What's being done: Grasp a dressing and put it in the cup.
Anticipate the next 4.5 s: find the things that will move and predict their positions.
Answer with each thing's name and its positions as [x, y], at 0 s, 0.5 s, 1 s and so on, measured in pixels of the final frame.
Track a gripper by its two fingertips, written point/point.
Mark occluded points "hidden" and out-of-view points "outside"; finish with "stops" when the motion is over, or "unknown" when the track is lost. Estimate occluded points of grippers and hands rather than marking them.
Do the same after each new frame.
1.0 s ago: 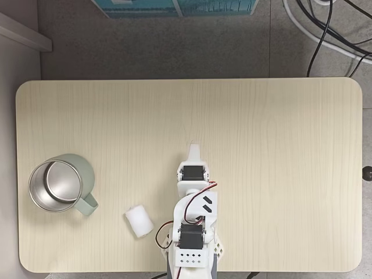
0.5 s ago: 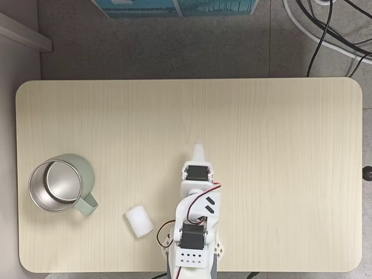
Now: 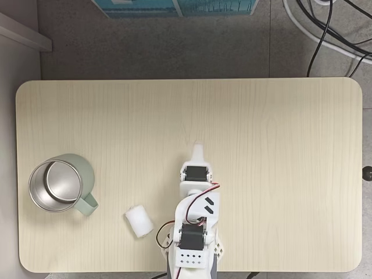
white dressing roll: [139, 221] hidden hidden hidden hidden hidden [119, 213] [96, 200] [73, 186] [59, 177]
white robot gripper: [198, 144]/[198, 141] [138, 174]/[142, 172] [126, 224]/[143, 210] [126, 227]/[148, 214] [130, 226]/[148, 216] [129, 223]/[147, 213] [110, 218]/[129, 209] [85, 207]/[106, 199] [60, 196]/[83, 189] [45, 189]/[69, 183]

